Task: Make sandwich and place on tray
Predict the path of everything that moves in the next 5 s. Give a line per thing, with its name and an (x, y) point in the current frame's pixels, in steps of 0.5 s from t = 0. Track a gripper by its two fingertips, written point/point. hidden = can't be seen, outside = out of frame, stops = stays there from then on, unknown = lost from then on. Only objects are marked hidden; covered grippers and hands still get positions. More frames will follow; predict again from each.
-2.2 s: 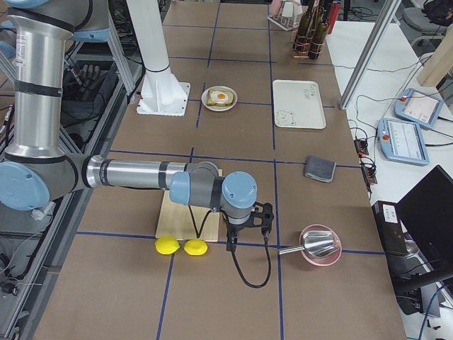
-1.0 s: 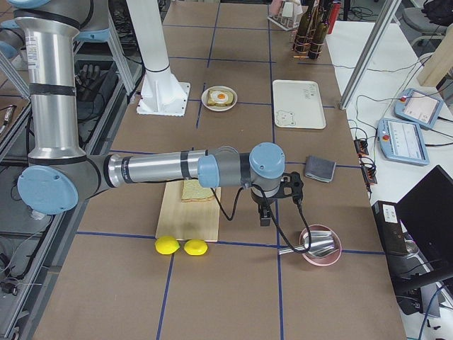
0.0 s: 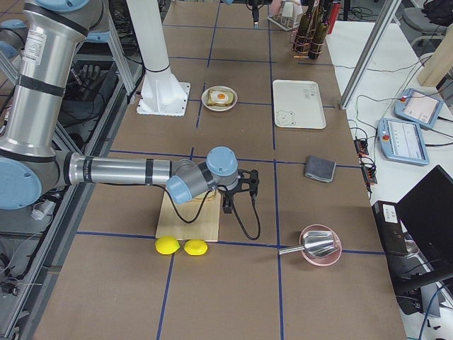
plain bread slice: (198, 190) (198, 190) (198, 190) (198, 190) (198, 190) (198, 190) (198, 189) (198, 183) (200, 171) (207, 156) (219, 139)
robot's left gripper: (255, 25)/(256, 29) (247, 40)/(250, 43) (245, 45)/(248, 47) stops
robot's right gripper: (233, 185)/(231, 208) (212, 187)/(210, 207) (202, 188)/(200, 206) (199, 192)/(198, 203) (197, 194)/(197, 203) (197, 194)/(196, 203) (196, 197)/(196, 199) (197, 191)/(197, 192) (198, 179)/(198, 179) (211, 152)/(211, 152) (229, 116)/(229, 117)

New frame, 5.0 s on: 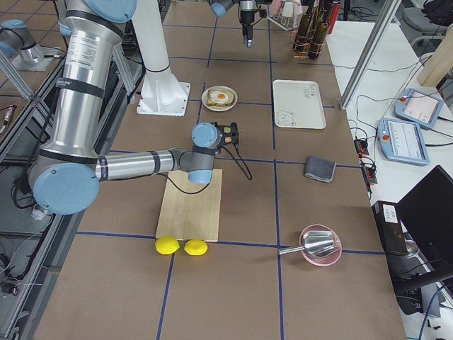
plain bread slice: (219, 140) (221, 117) (222, 95) stops
robot's left gripper: (245, 45)/(248, 48) (245, 46)/(249, 49) (245, 46)/(249, 49) (245, 46)/(249, 50) (245, 47)/(249, 51) (244, 51)/(248, 54) (233, 64)/(236, 68) (224, 77)/(226, 80) (220, 83)/(221, 86) (218, 85)/(219, 88) (218, 87)/(219, 90)
robot's right gripper: (229, 118)/(229, 118) (229, 96)/(229, 96) (221, 90)/(221, 91) (218, 97)/(218, 97) (218, 98)/(218, 99) (219, 89)/(219, 101) (227, 88)/(226, 104) (234, 94)/(232, 110) stops

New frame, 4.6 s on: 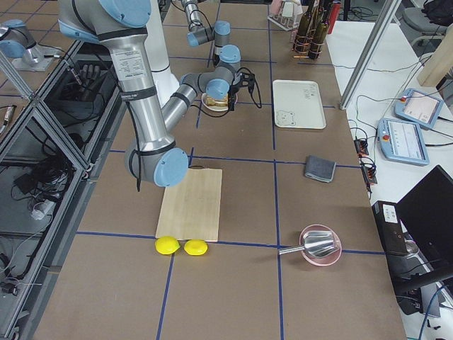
plain bread slice: (219, 96) (219, 96) (220, 95) (224, 91) (232, 87) (261, 87) (280, 87) (289, 89) (293, 91) (297, 94) (297, 95)
round white plate: (219, 98) (219, 98) (220, 98) (226, 95) (234, 92) (261, 91) (281, 92) (290, 95) (294, 97) (298, 100) (298, 101)
bread slice with fried egg: (220, 98) (220, 98) (220, 98) (225, 94) (233, 91) (262, 90) (280, 91) (289, 93) (293, 96) (297, 99) (297, 100)
robot's left gripper: (218, 86)/(219, 88) (218, 88)/(219, 90) (217, 89)/(217, 89) (219, 84)/(219, 84) (224, 83)/(225, 83) (247, 86)/(248, 86) (270, 87)/(271, 87) (281, 92)/(282, 92) stops
robot's right gripper: (233, 95)/(232, 110) (234, 94)/(233, 109) (236, 94)/(234, 109) (238, 97)/(237, 112) (239, 106)/(240, 121) (238, 128)/(243, 143) (240, 146)/(246, 163) stops

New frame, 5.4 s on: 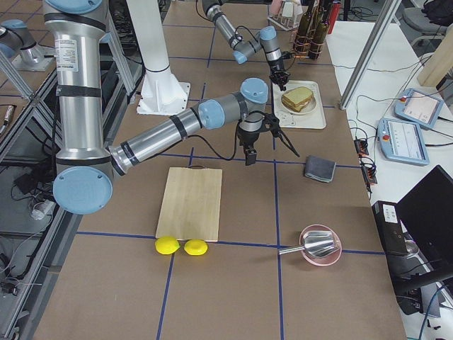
robot's left gripper: (281, 91)/(284, 91) (268, 79)/(275, 80) (257, 53)/(262, 58) (261, 35)/(264, 42) (264, 14)/(263, 21) outside/(256, 1) outside outside stops
robot's right gripper: (242, 146)/(248, 164) (242, 148)/(248, 166) (244, 165)/(250, 185) (242, 197)/(248, 221) (238, 212)/(243, 237) (237, 216)/(241, 242) (237, 218)/(238, 244) stops

